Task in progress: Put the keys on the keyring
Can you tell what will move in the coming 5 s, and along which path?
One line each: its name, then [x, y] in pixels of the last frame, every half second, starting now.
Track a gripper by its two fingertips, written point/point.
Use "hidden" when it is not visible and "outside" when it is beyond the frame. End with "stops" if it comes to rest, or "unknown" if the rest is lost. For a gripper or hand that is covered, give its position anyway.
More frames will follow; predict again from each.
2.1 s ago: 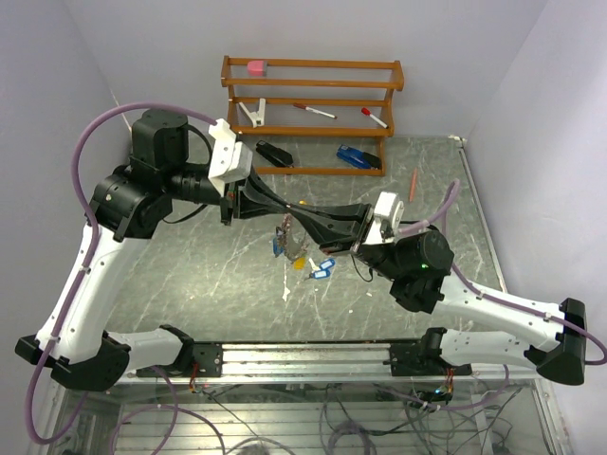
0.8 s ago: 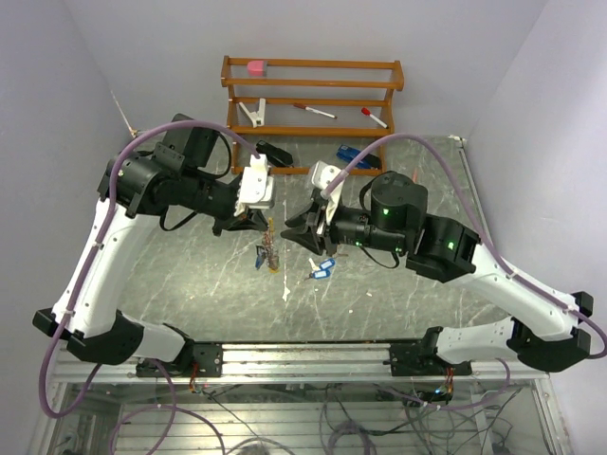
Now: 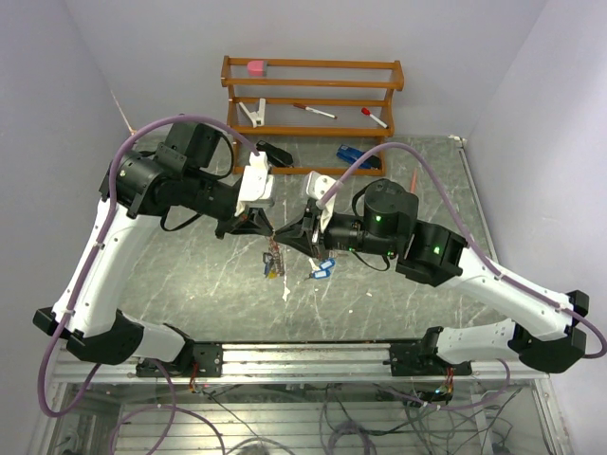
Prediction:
large keyring with tagged keys: [274, 254] [276, 256] [276, 255] [277, 256] [277, 257] [284, 251] [288, 243] [286, 240] [293, 237] stops
robot's left gripper: [274, 234]/[274, 234] [275, 236]/[275, 236] [275, 235]/[275, 235] [275, 236]/[275, 236] [275, 236]/[275, 236] [277, 234]/[277, 235] [287, 210]/[286, 222] [290, 214]/[290, 217] [290, 206]/[289, 212] stops
robot's right gripper: [273, 237]/[274, 233] [271, 238]/[271, 237] [276, 236]/[276, 234] [276, 241]/[281, 226] [274, 238]/[275, 234] [277, 236]/[277, 234] [290, 226]/[290, 224] [290, 221]/[291, 219] [296, 217]/[296, 215] [302, 214]/[303, 213] [296, 215]/[297, 214]

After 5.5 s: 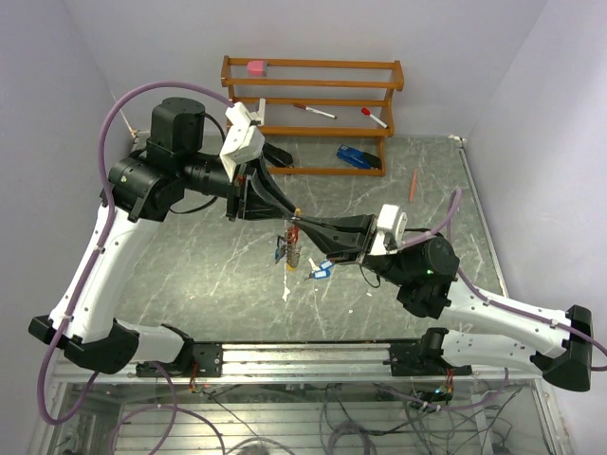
large keyring with tagged keys: [292, 241] [294, 239] [298, 236] [299, 235] [295, 235] [288, 233] [281, 231] [268, 230] [262, 229] [260, 240] [268, 243]
robot's left gripper: [295, 211]/[294, 216] [292, 213]/[291, 218] [291, 211]/[289, 221] [290, 204]/[289, 213] [292, 206]/[292, 213] [292, 211]/[292, 211] [284, 209]/[284, 209] [265, 207]/[265, 207] [258, 210]/[258, 210] [260, 216]/[260, 216] [269, 221]/[269, 221]
robot's right gripper: [295, 217]/[296, 215] [297, 216]/[298, 214] [298, 212]/[299, 211] [297, 214]/[298, 212] [294, 214]/[294, 212] [294, 212]/[295, 210] [308, 209]/[320, 189] [291, 234]/[309, 204] [291, 235]/[305, 206] [281, 237]/[284, 208] [278, 242]/[275, 213]

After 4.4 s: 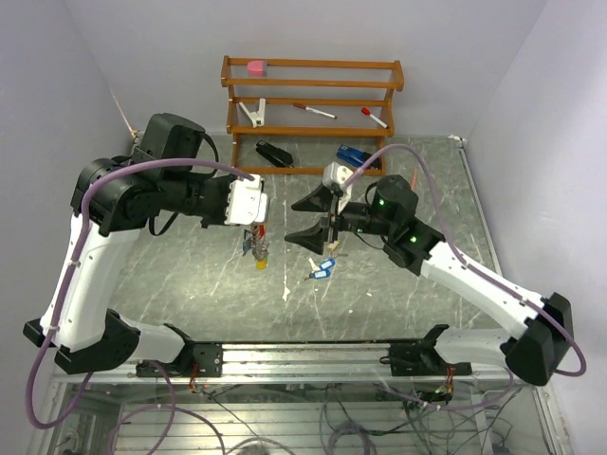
large keyring with tagged keys: [258, 239] [266, 242] [275, 245] [282, 236] [283, 223] [284, 214] [286, 205] [294, 198] [302, 214] [324, 206] [346, 197]
robot's left gripper: [258, 213]/[258, 213] [266, 220]/[266, 220] [274, 222]/[274, 222] [278, 227]/[278, 227] [279, 222]/[279, 224] [277, 199]/[278, 217] [256, 163]/[262, 182] [240, 148]/[249, 165] [229, 148]/[239, 164] [212, 143]/[224, 156] [212, 144]/[224, 157]
robot's right gripper: [285, 237]/[290, 208] [278, 241]/[275, 212] [276, 235]/[276, 205] [269, 216]/[274, 199] [278, 194]/[283, 185] [294, 181]/[300, 175] [296, 182]/[300, 175] [312, 170]/[316, 165] [321, 186]/[322, 181] [343, 183]/[345, 178] [362, 183]/[365, 179]

